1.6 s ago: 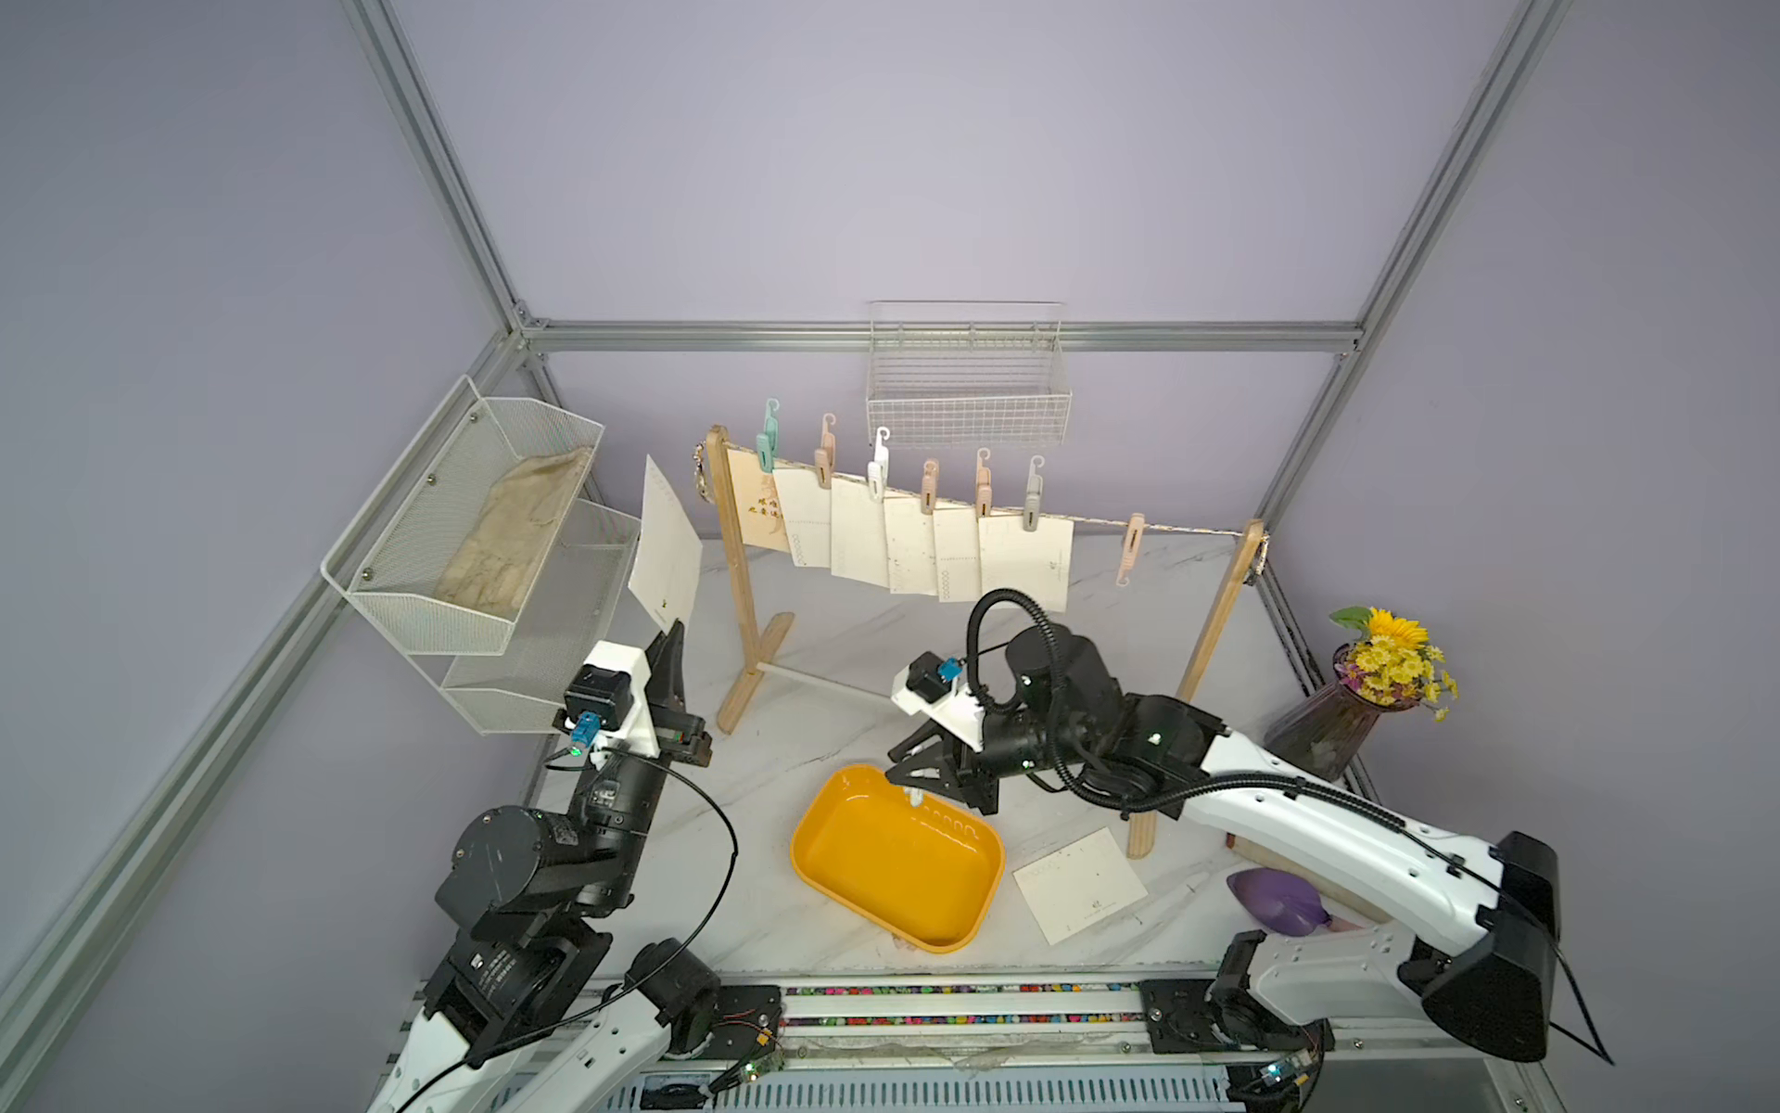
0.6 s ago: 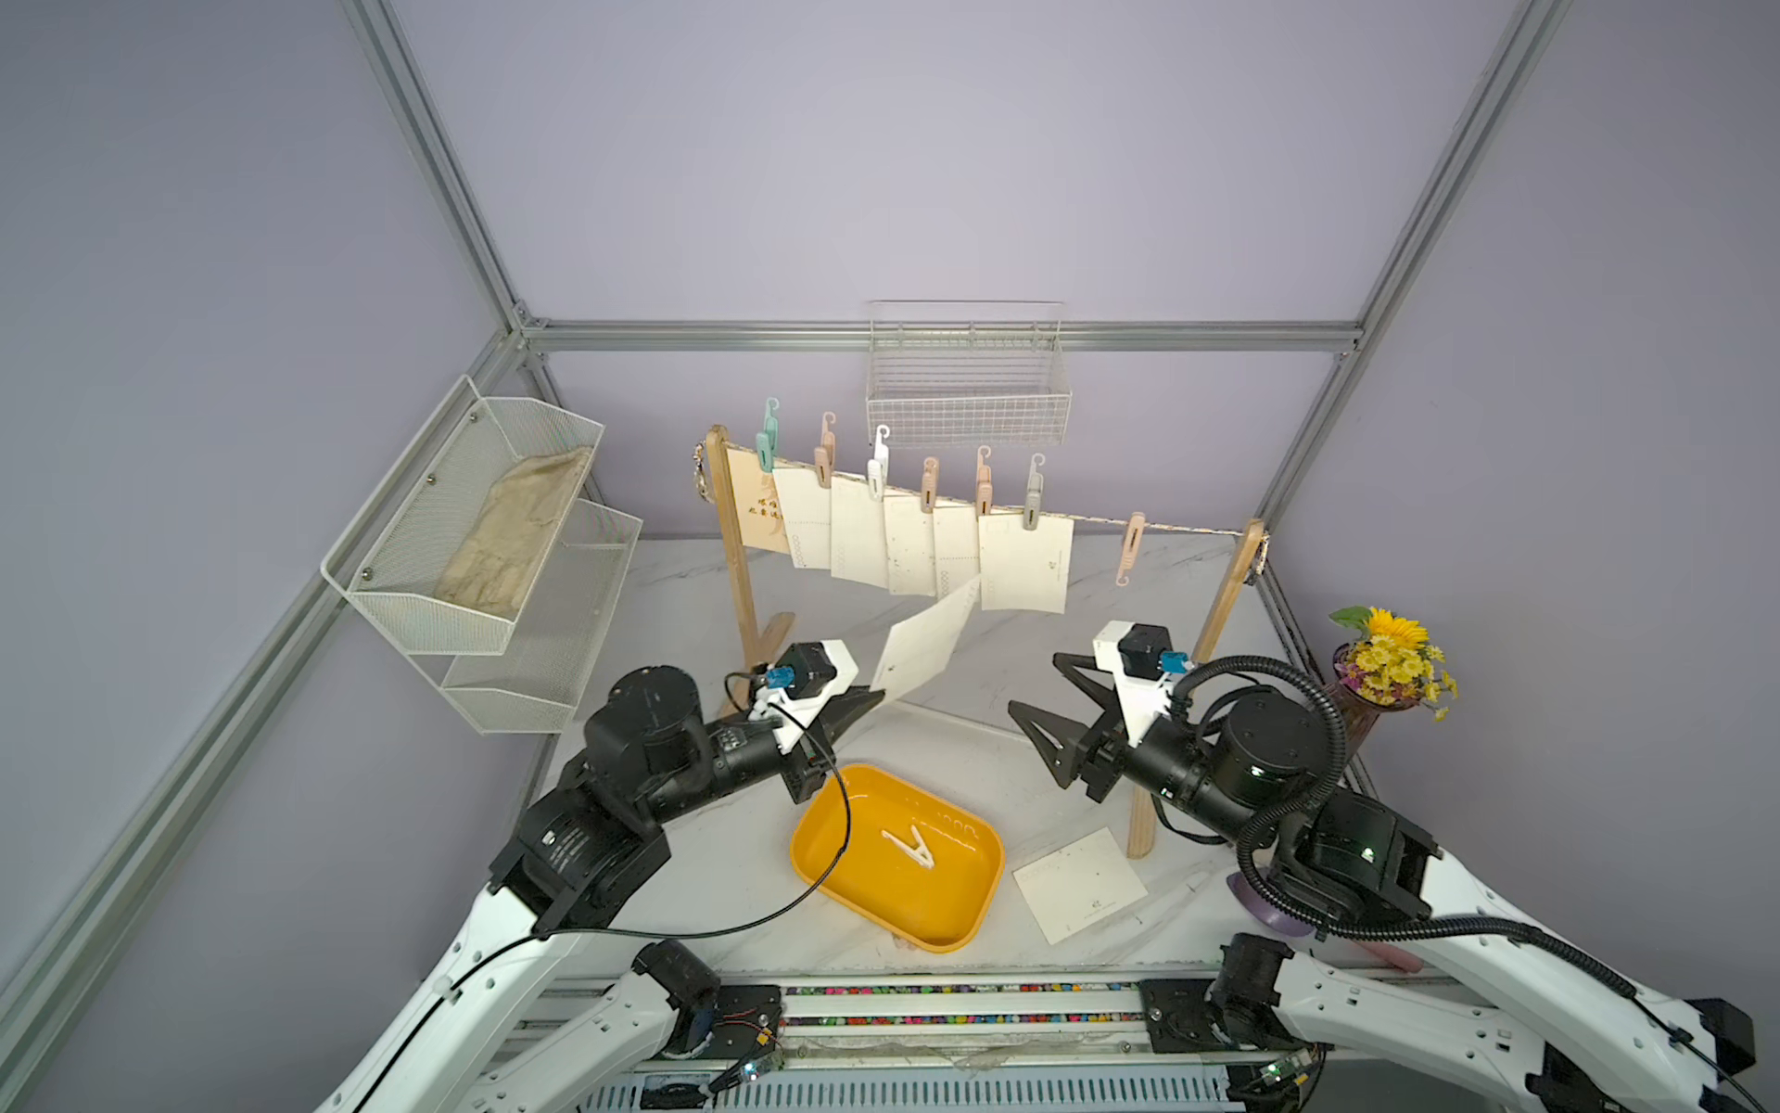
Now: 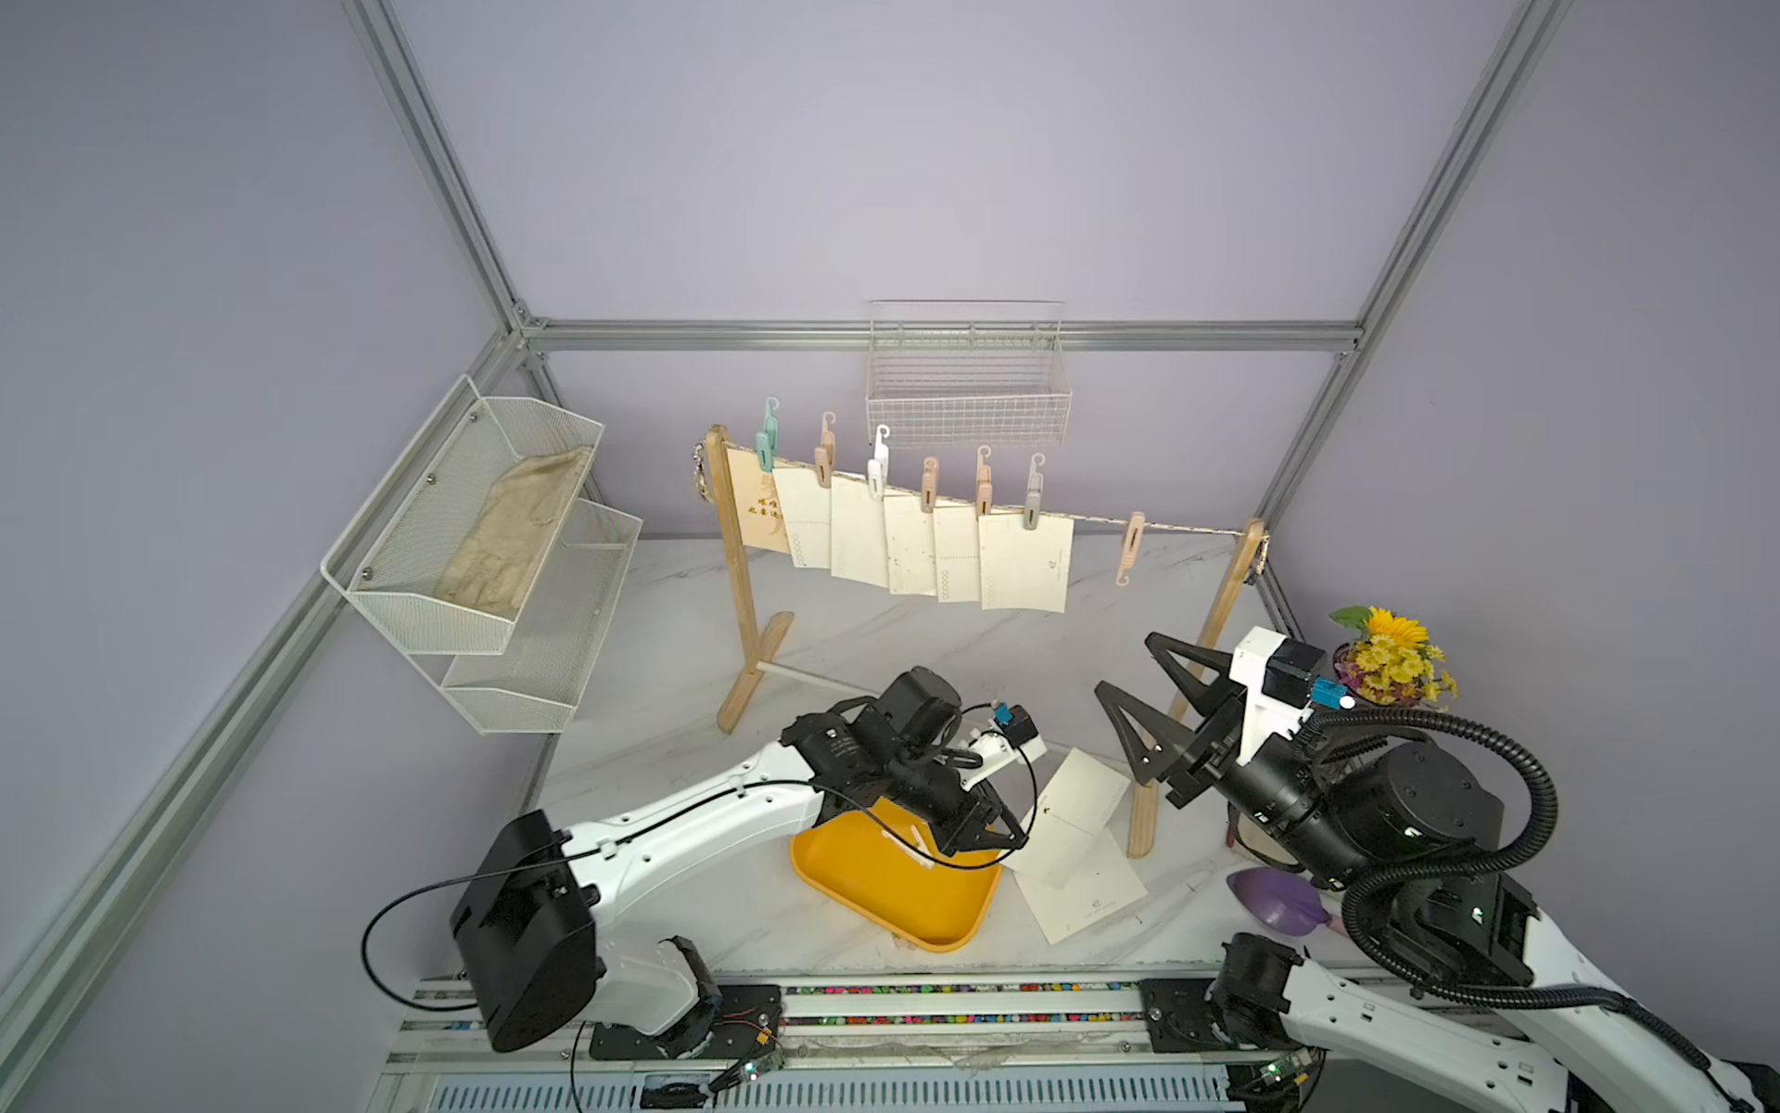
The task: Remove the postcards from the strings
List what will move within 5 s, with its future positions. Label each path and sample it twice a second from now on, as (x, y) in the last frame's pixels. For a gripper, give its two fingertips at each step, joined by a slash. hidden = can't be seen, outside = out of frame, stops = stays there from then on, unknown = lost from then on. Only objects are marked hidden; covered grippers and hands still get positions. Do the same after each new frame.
robot's left gripper: (1023, 843)/(1024, 845) (1065, 853)/(1066, 855) (1075, 843)/(1077, 844) (1038, 804)/(1056, 818) (972, 661)/(1011, 714) (942, 590)/(981, 634) (975, 587)/(1004, 625) (979, 558)/(1006, 589) (986, 566)/(996, 582) (991, 572)/(993, 573) (993, 565)/(994, 567)
robot's right gripper: (1094, 683)/(1142, 637) (1088, 685)/(1136, 639) (1096, 685)/(1145, 639) (1076, 682)/(1129, 634) (1052, 570)/(1122, 529) (1021, 479)/(1090, 450) (1050, 466)/(1113, 438) (1051, 468)/(1100, 444) (1033, 484)/(1072, 453) (1025, 503)/(1042, 478) (1018, 508)/(1032, 480)

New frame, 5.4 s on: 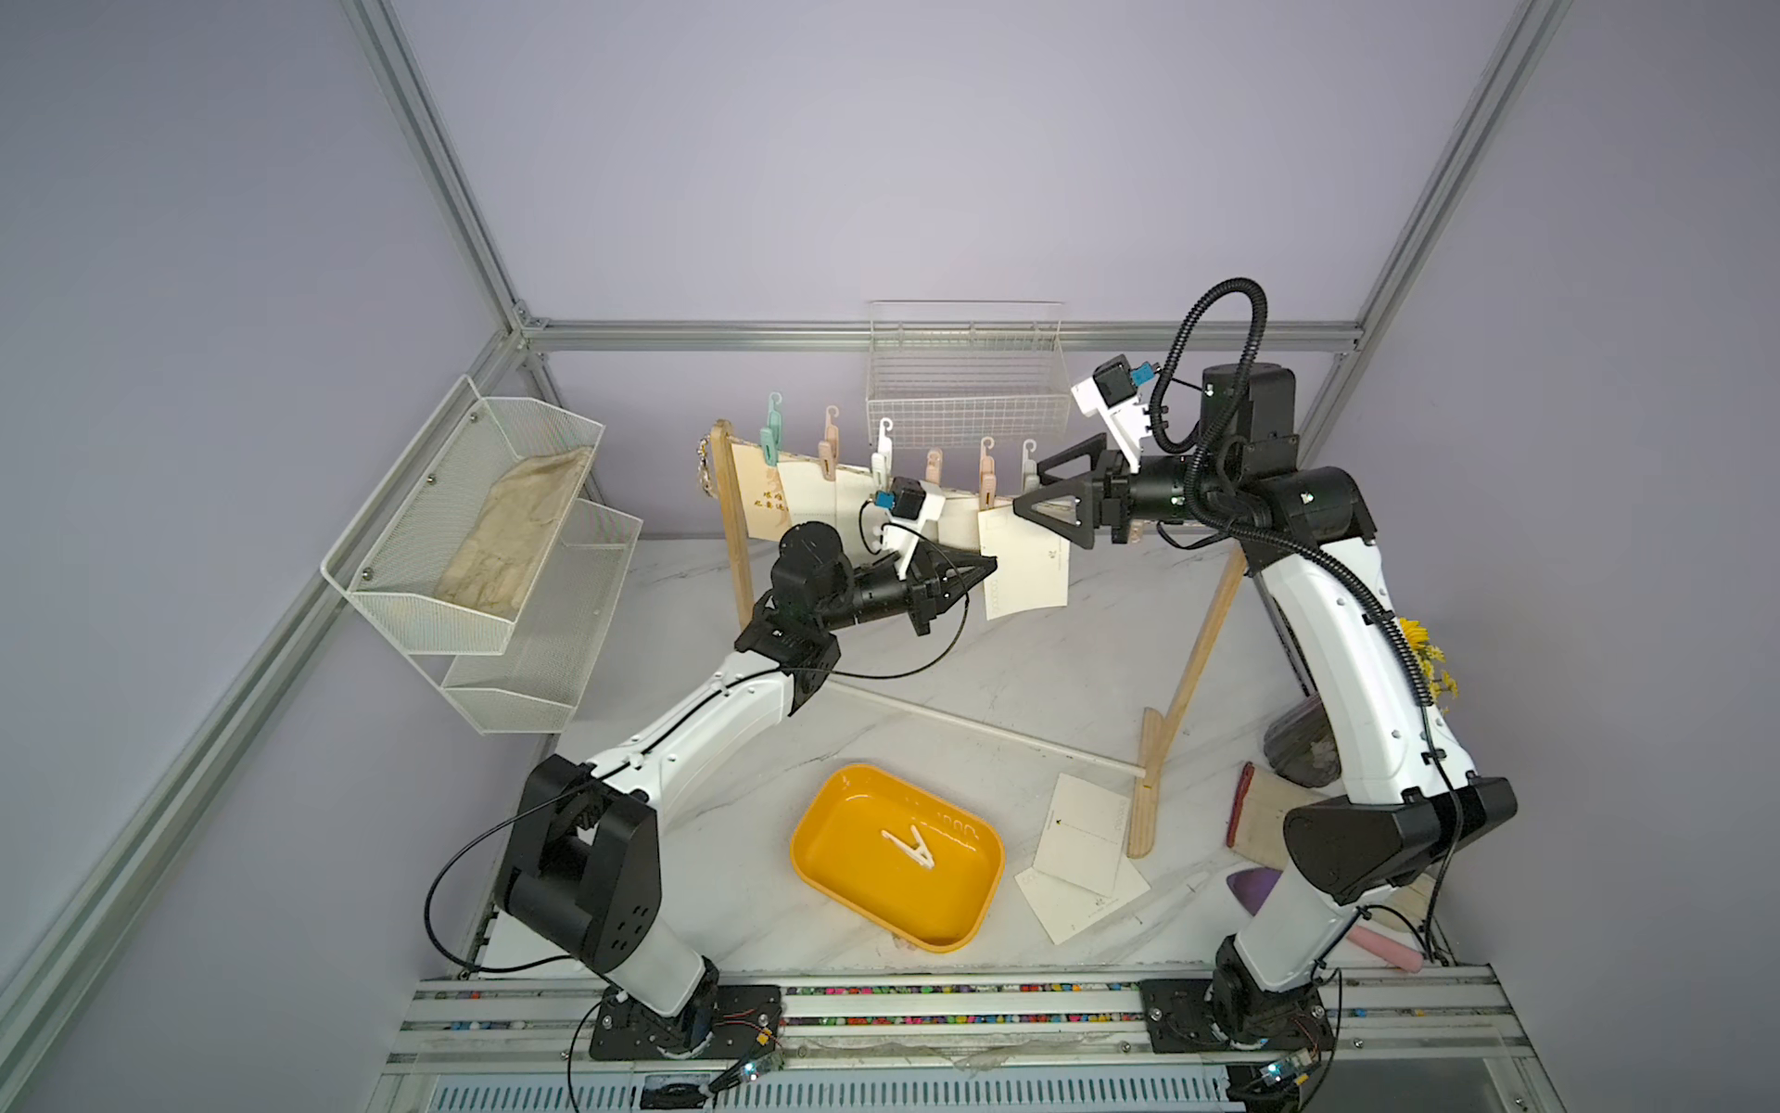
cream postcard: (1023, 559) (1023, 559) (1023, 559) (966, 563) (837, 566) (726, 561) (688, 553) (779, 605) (962, 726) (1074, 835) (1076, 873)
grey clothespin: (1029, 479) (1026, 476) (1023, 476) (1022, 487) (1005, 536) (942, 664) (853, 838) (840, 876) stops
robot's left gripper: (993, 562)/(994, 563) (993, 561)/(994, 562) (993, 562)/(994, 563) (992, 574)/(992, 576) (942, 609)/(943, 611) (672, 597)/(675, 599) (680, 593)/(684, 594) (795, 603)/(797, 604) (995, 741)/(996, 743) (1059, 825)/(1061, 826) (1068, 845)/(1070, 846)
robot's right gripper: (1015, 505)/(1031, 474) (1008, 488)/(1023, 463) (1007, 478)/(1013, 466) (1019, 441)/(1026, 429) (1033, 423)/(1042, 410) (922, 676)/(925, 656) (849, 849)/(860, 814) (937, 738)/(974, 696) (1104, 639)/(1163, 630) (1178, 602)/(1237, 593) (1175, 607)/(1231, 592)

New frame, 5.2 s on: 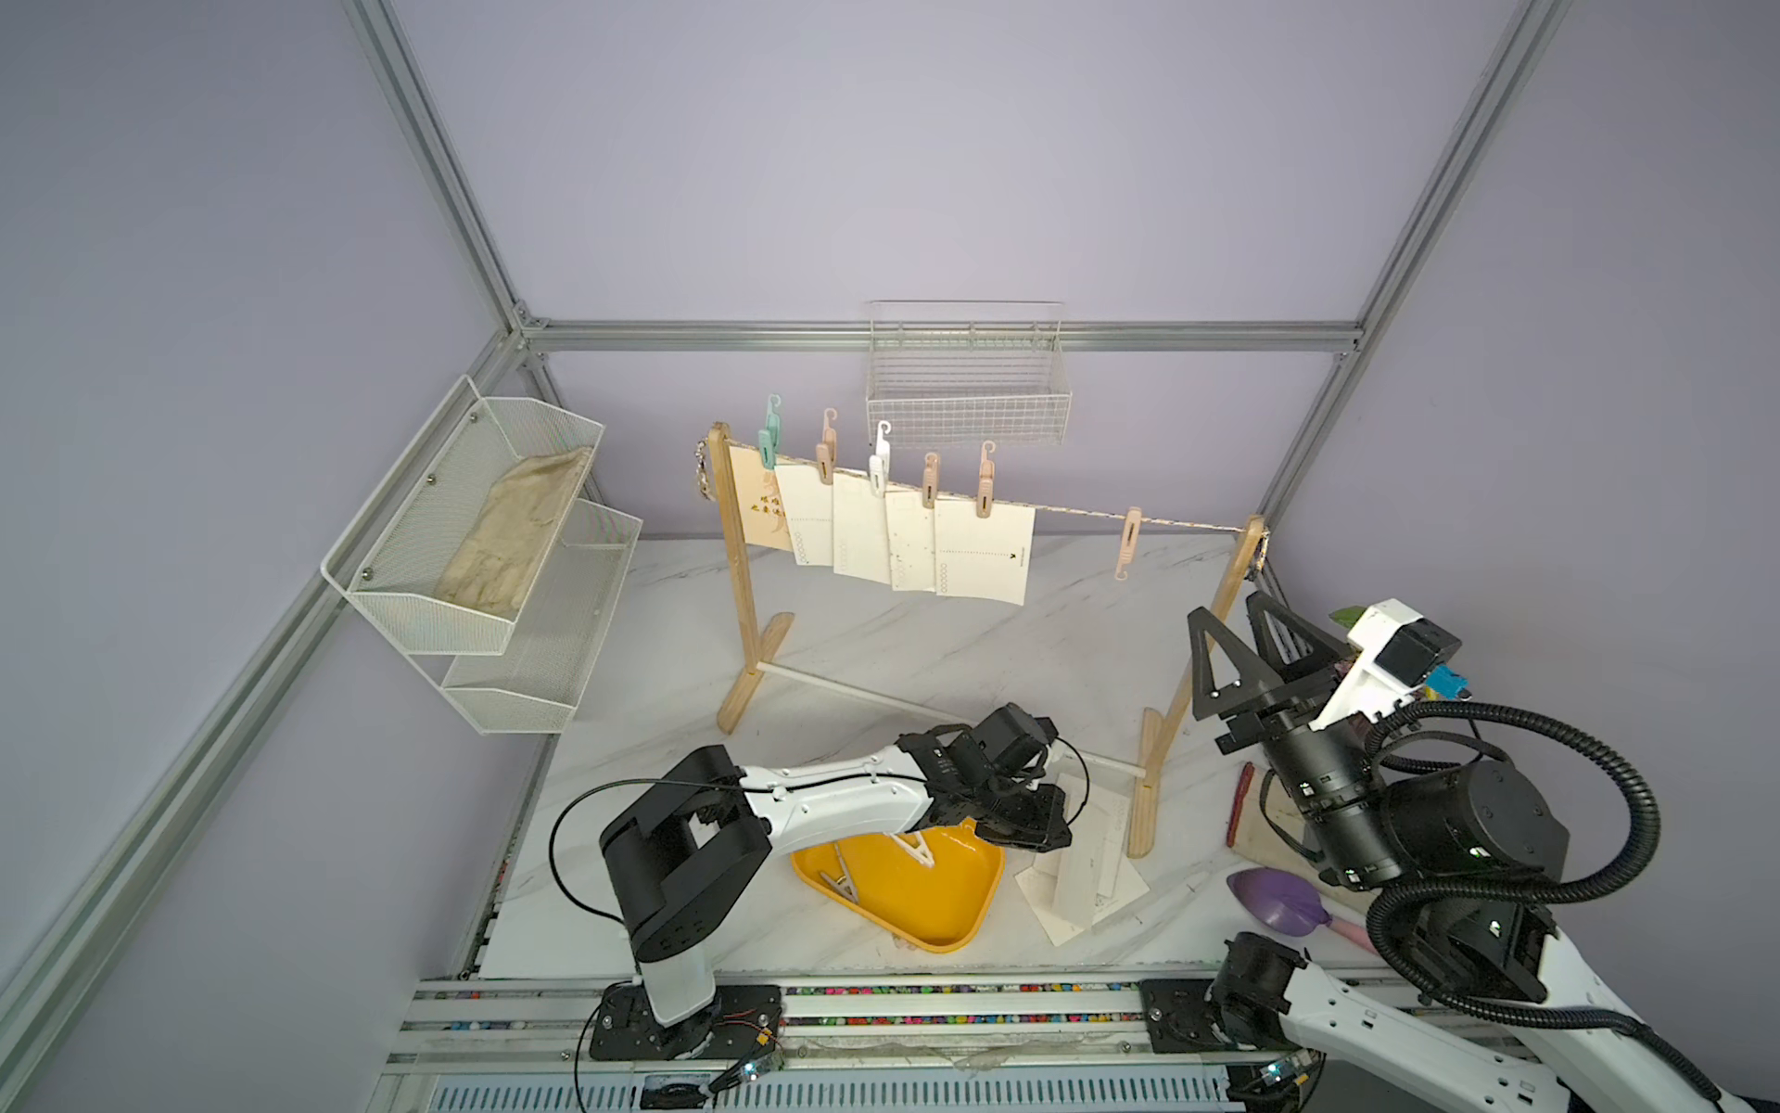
robot's left gripper: (1061, 839)/(1069, 840) (1028, 780)/(1051, 788) (962, 645)/(991, 682) (953, 647)/(1001, 719) stops
robot's right gripper: (1189, 608)/(1244, 594) (1145, 605)/(1205, 581) (1065, 609)/(1125, 588) (1093, 610)/(1178, 594) (1096, 559)/(1182, 544) (1077, 530)/(1151, 515) (1074, 541)/(1117, 518) (1060, 554)/(1097, 528) (1056, 566)/(1094, 534) (1072, 555)/(1106, 528) (1079, 550)/(1099, 534)

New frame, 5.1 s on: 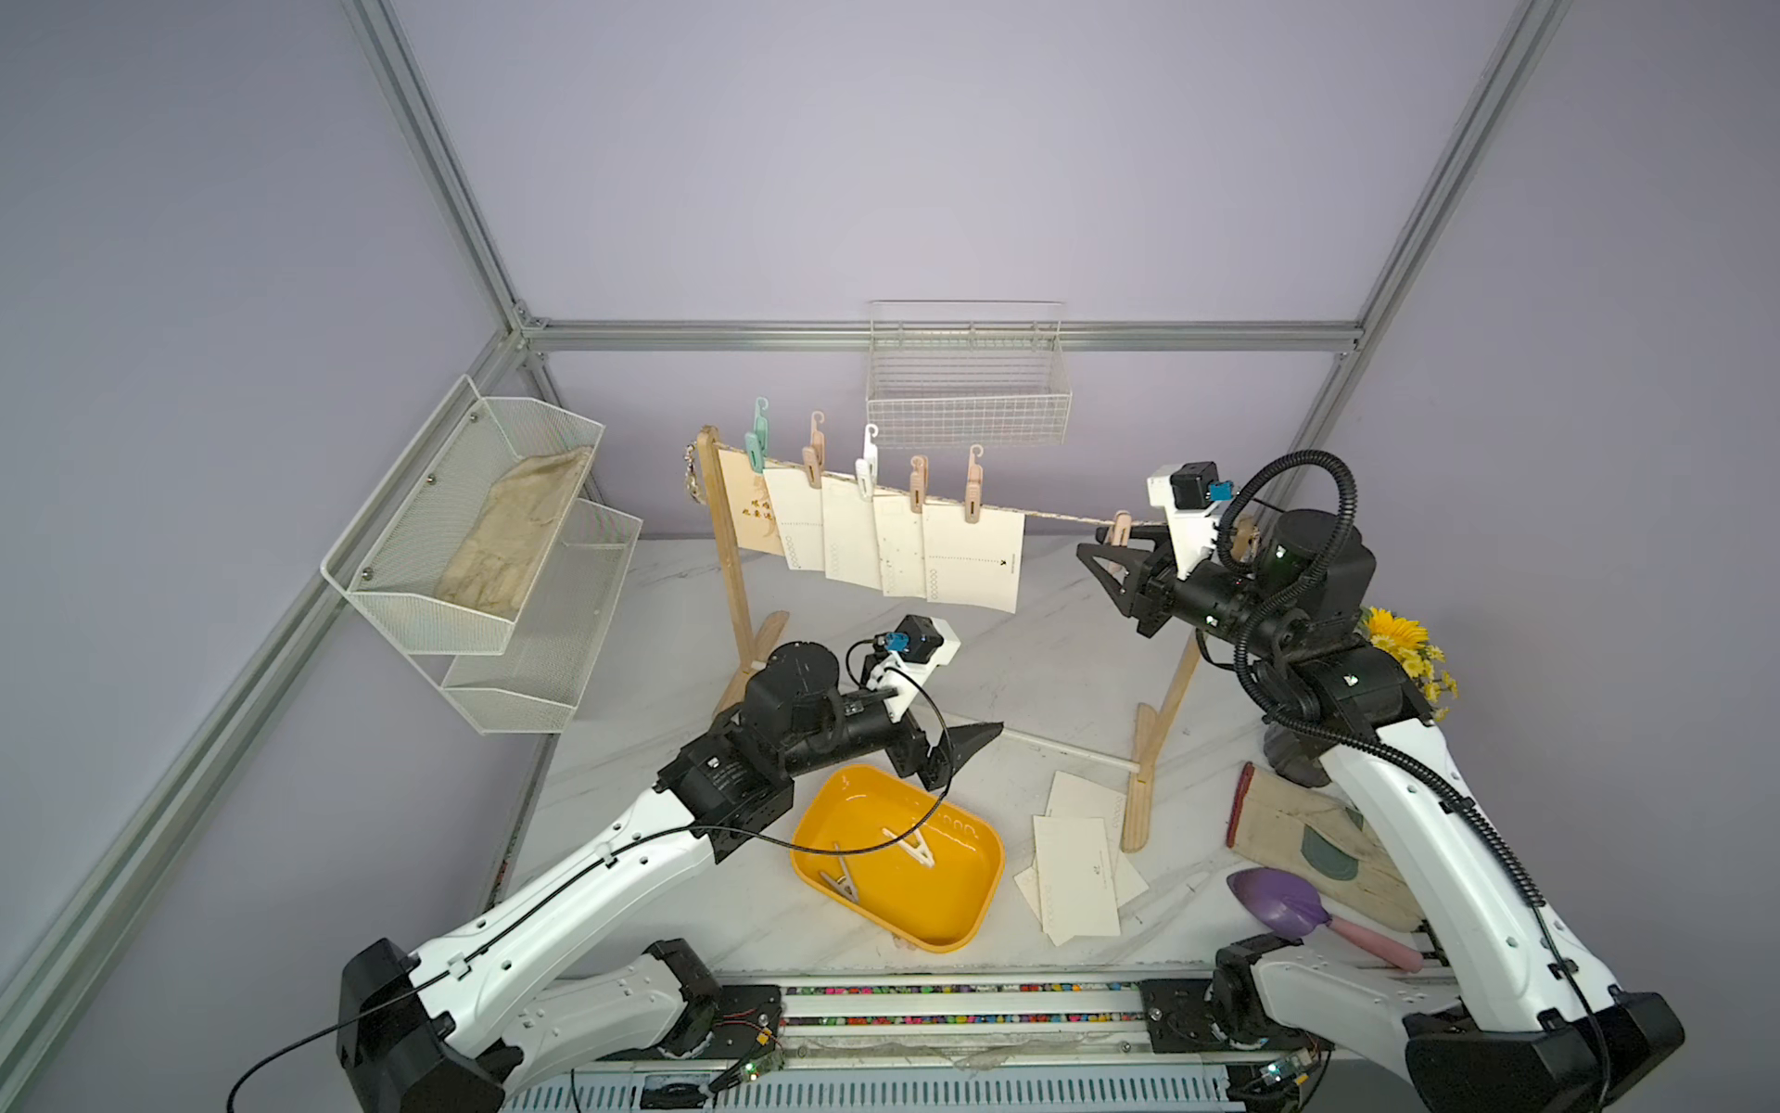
pink clothespin: (1118, 537) (1116, 531) (1115, 527) (1120, 528) (1116, 522) (1109, 491) (1101, 506) stops

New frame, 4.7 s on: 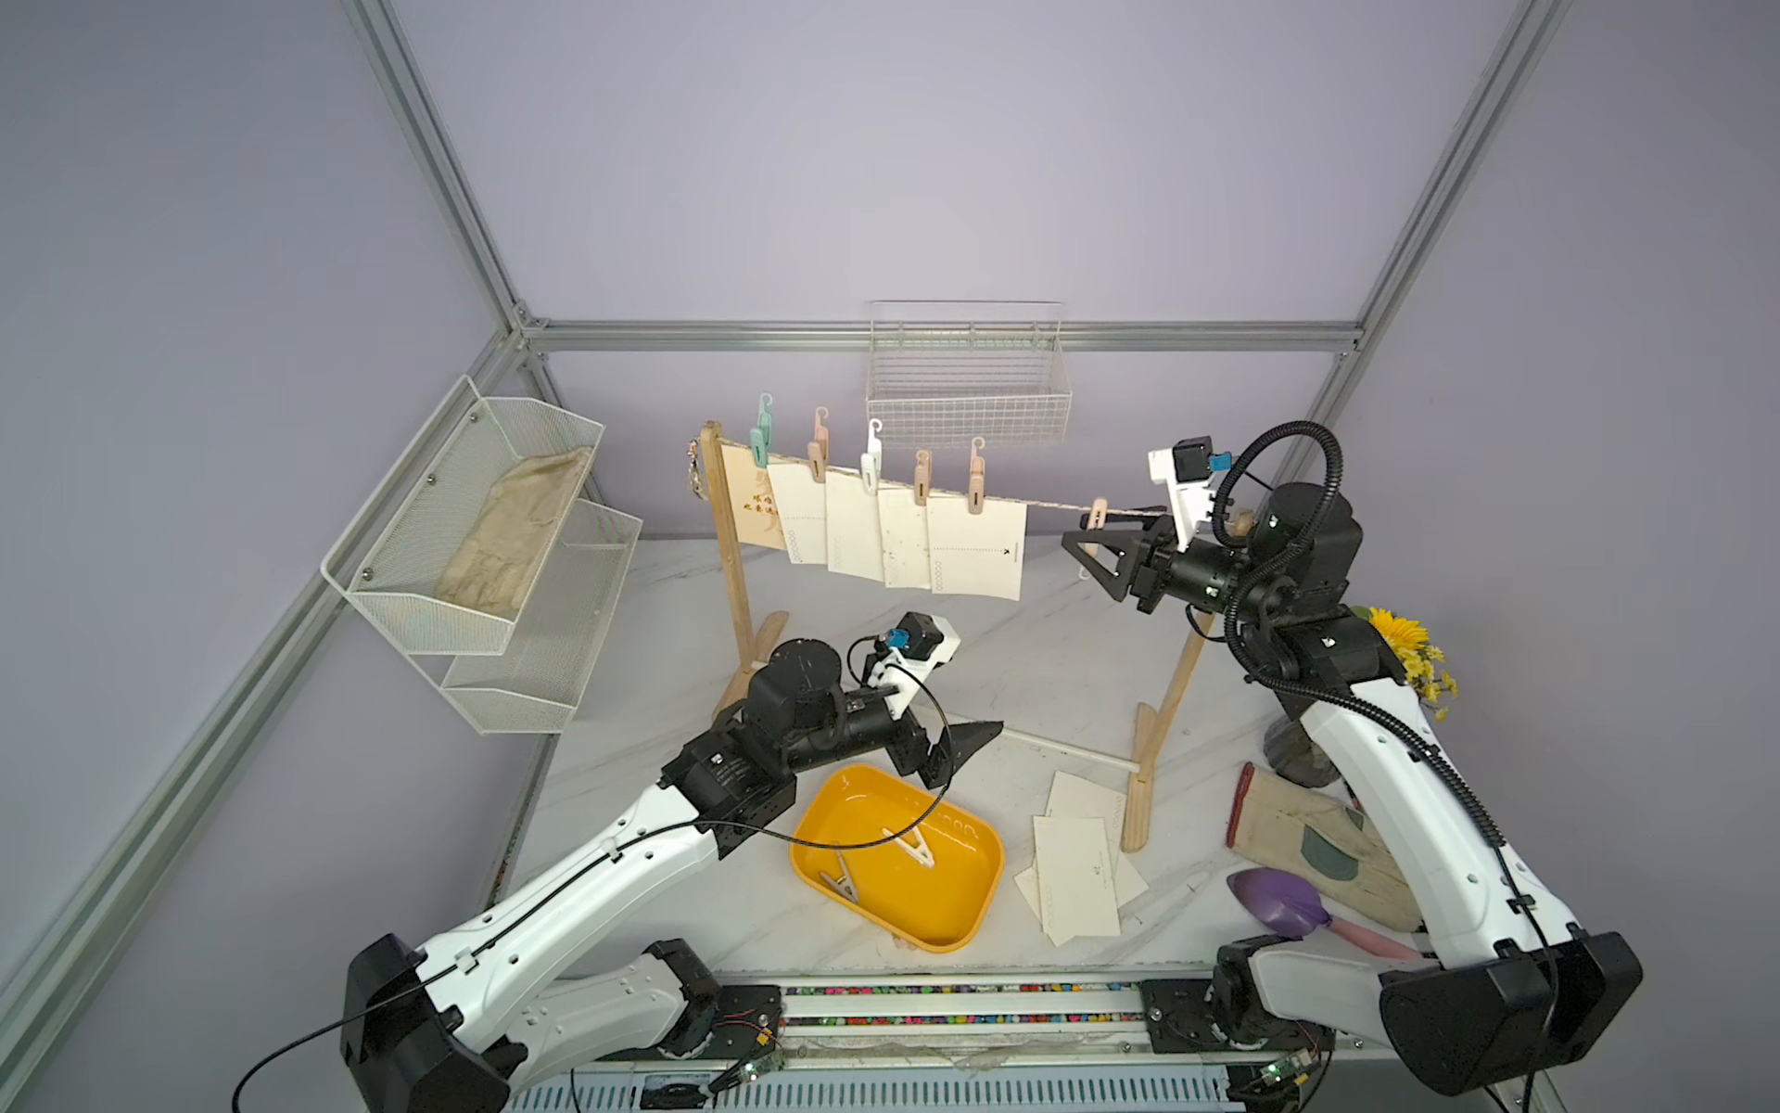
pink clothespin: (1096, 520) (1096, 518) (1096, 515) (1087, 529) (1027, 618) (961, 710) (907, 858) (887, 896) stops
robot's left gripper: (952, 656)/(998, 726) (952, 657)/(999, 727) (952, 657)/(999, 727) (952, 656)/(998, 725) (936, 643)/(988, 711) (746, 603)/(839, 632) (744, 597)/(837, 622) (880, 609)/(940, 679) (915, 550)/(961, 616) (916, 524)/(957, 579) (941, 540)/(962, 578)
robot's right gripper: (1067, 537)/(1084, 520) (1065, 535)/(1078, 523) (1067, 532)/(1076, 523) (1061, 549)/(1069, 541) (1022, 597)/(1029, 587) (953, 720)/(960, 707) (920, 795)/(944, 748) (989, 561)/(1024, 526) (1003, 445)/(1036, 421) (997, 455)/(1024, 428) (979, 461)/(1005, 438)

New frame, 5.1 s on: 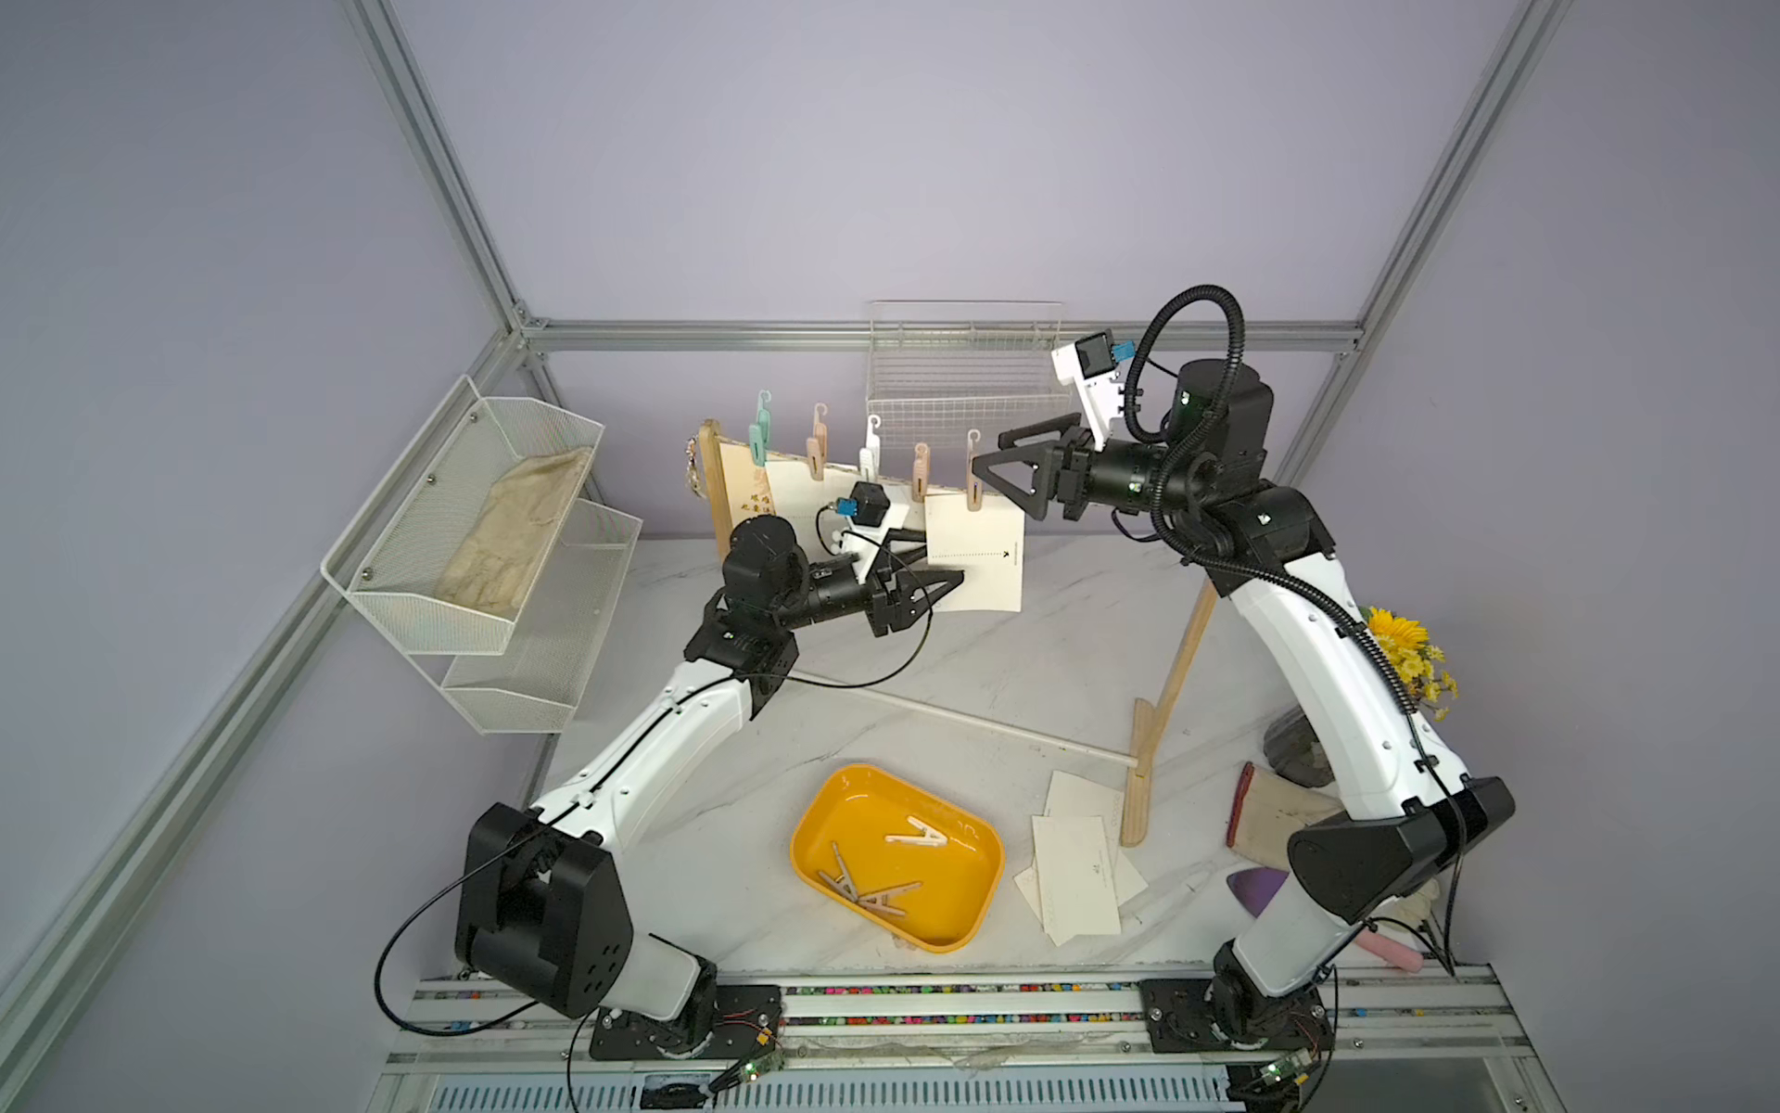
cream postcard: (973, 551) (976, 560) (975, 559) (974, 556) (974, 559) (970, 580) (968, 618) (945, 637) (857, 614) (743, 579) (768, 582)
pink clothespin: (973, 470) (971, 475) (971, 479) (971, 482) (973, 475) (971, 463) (954, 476) (982, 467) (993, 563) (933, 790) (907, 843)
robot's left gripper: (943, 542)/(961, 576) (949, 548)/(957, 563) (954, 557)/(955, 559) (954, 556)/(955, 557) (956, 555)/(957, 556) (945, 573)/(946, 575) (943, 624)/(944, 626) (933, 646)/(934, 649) (814, 626)/(816, 628) (736, 604)/(739, 606) (771, 605)/(774, 607)
robot's right gripper: (976, 463)/(1001, 441) (964, 475)/(982, 457) (957, 480)/(976, 462) (955, 484)/(963, 471) (956, 472)/(959, 465) (959, 446)/(963, 438) (940, 461)/(947, 451) (968, 432)/(980, 420) (982, 557)/(992, 540) (914, 810)/(921, 794) (909, 816)/(931, 777)

